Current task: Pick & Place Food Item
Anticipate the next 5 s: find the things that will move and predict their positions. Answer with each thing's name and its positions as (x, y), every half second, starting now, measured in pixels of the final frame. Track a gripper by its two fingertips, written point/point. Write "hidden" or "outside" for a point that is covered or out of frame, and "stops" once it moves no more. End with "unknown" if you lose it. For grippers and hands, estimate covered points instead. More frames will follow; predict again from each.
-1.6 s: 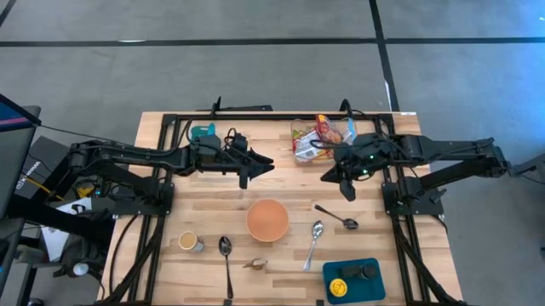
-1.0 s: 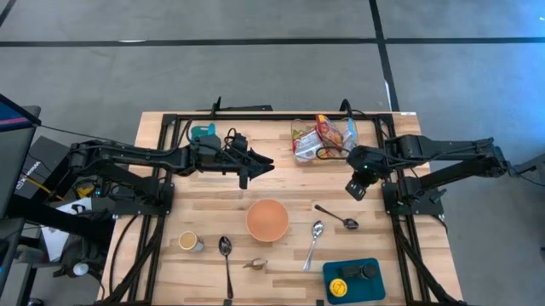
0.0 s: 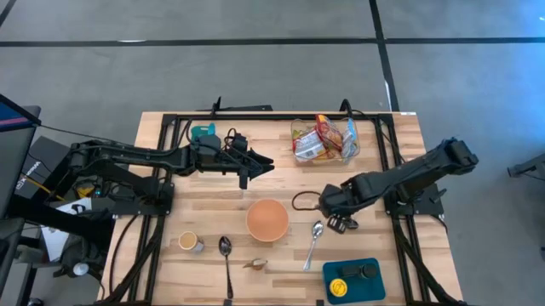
dark metal spoon: (337, 217) (337, 217) (337, 217) (337, 217) (337, 217) (337, 217) (337, 217) (338, 216) (338, 216) (337, 216) (332, 207)
robot's right gripper: (339, 210)/(339, 210) (330, 216)/(330, 216) (336, 206)/(336, 206) (338, 213)/(338, 213) (337, 215)/(337, 215) (337, 221)/(339, 217) (338, 222)/(341, 216) (339, 220)/(341, 217) (340, 218)/(340, 218) (340, 218)/(340, 218) (333, 211)/(333, 211)

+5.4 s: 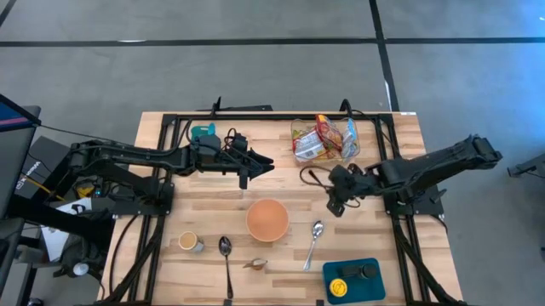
dark metal spoon: (328, 189) (326, 174) (317, 168) (299, 168) (285, 167) stops
robot's right gripper: (327, 192)/(327, 192) (325, 177)/(325, 177) (317, 172)/(317, 172) (303, 169)/(303, 169) (290, 171)/(290, 171) (291, 170)/(291, 170) (291, 174)/(291, 174) stops

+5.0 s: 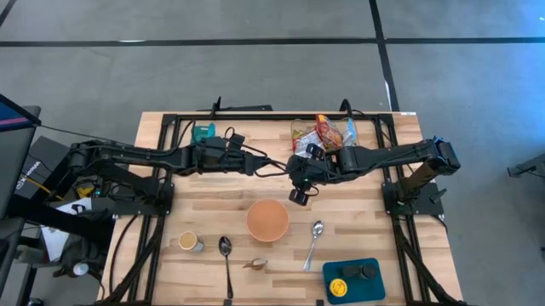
dark metal spoon: (288, 171) (287, 171) (287, 171) (284, 168) (283, 168) (270, 154) (247, 135) (224, 128) (211, 129) (204, 129) (198, 130)
robot's left gripper: (270, 161)/(270, 161) (270, 162)/(270, 162) (269, 159)/(269, 159) (266, 156)/(266, 156) (266, 156)/(266, 156) (258, 147)/(258, 147) (227, 125)/(227, 125) (208, 122)/(208, 122) (202, 124)/(202, 124) (197, 129)/(197, 129) (190, 127)/(190, 127)
robot's right gripper: (290, 177)/(292, 172) (293, 176)/(296, 167) (304, 161)/(307, 155) (304, 174)/(304, 173) (291, 194)/(291, 194) (295, 175)/(295, 175) (295, 175)/(295, 175) (295, 174)/(295, 174) stops

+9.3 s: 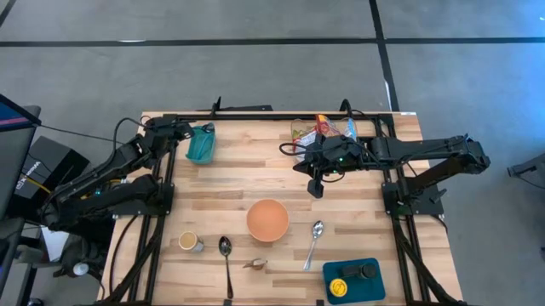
dark metal spoon: (196, 128) (195, 127) (194, 127) (193, 127) (192, 129) (191, 132) (191, 133) (192, 134) (194, 135) (196, 136) (199, 139)
robot's left gripper: (182, 127)/(182, 127) (182, 127)/(183, 127) (184, 128)/(184, 128) (178, 125)/(178, 125) (174, 130)/(174, 130) (179, 132)/(179, 131) (180, 132)/(180, 132) (185, 133)/(186, 133) (186, 134)/(187, 133) (187, 138)/(188, 137) (190, 146)/(192, 145)

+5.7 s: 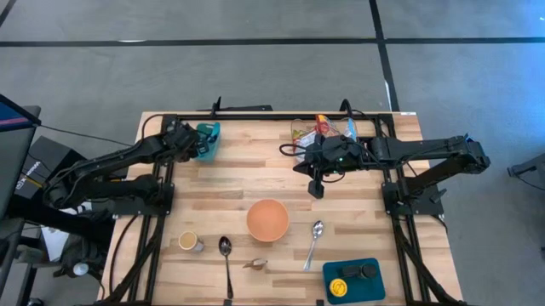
robot's left gripper: (192, 152)/(194, 151) (192, 157)/(195, 156) (191, 160)/(194, 159) (188, 164)/(191, 163) (189, 160)/(192, 159) (210, 150)/(212, 151) (227, 153)/(227, 155) stops
robot's right gripper: (293, 169)/(293, 169) (293, 169)/(293, 169) (295, 170)/(295, 170) (295, 170)/(295, 170) (295, 170)/(295, 170) (295, 169)/(295, 169) (296, 159)/(296, 159) (296, 155)/(296, 155) (307, 164)/(307, 164) (326, 189)/(326, 189) (339, 206)/(339, 206)

